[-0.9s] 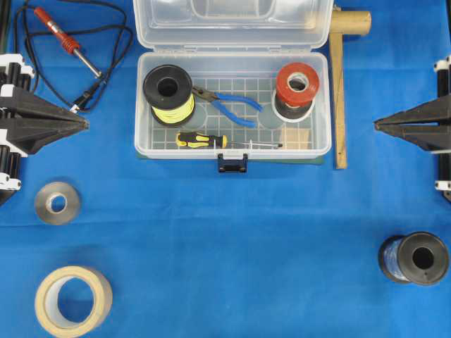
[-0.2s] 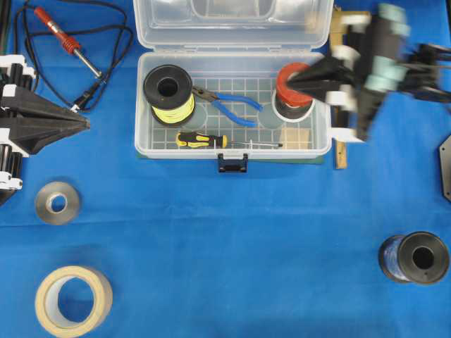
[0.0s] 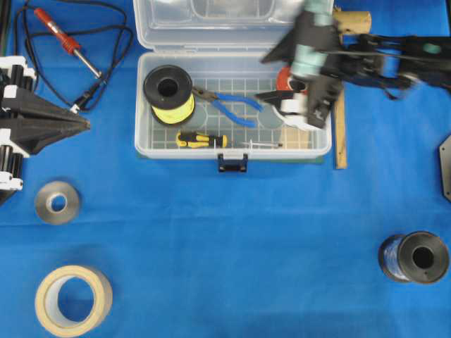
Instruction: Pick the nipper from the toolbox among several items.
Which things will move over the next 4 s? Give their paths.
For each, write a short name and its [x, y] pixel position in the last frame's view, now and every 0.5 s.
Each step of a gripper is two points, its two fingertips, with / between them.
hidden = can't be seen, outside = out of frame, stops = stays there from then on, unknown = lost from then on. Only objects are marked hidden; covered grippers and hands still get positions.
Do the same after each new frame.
blue-handled nipper pliers: [228, 105] [228, 105] [228, 104] [234, 100] [239, 96] [229, 175] [226, 215] stops
robot's right gripper: [256, 100]/[266, 59] [232, 104]/[243, 68] [232, 103]/[237, 85] [234, 90]/[237, 80] [249, 74]/[252, 61] [240, 186]/[239, 173] [235, 218]/[236, 207] [240, 228]/[243, 188] [268, 186]/[269, 132]

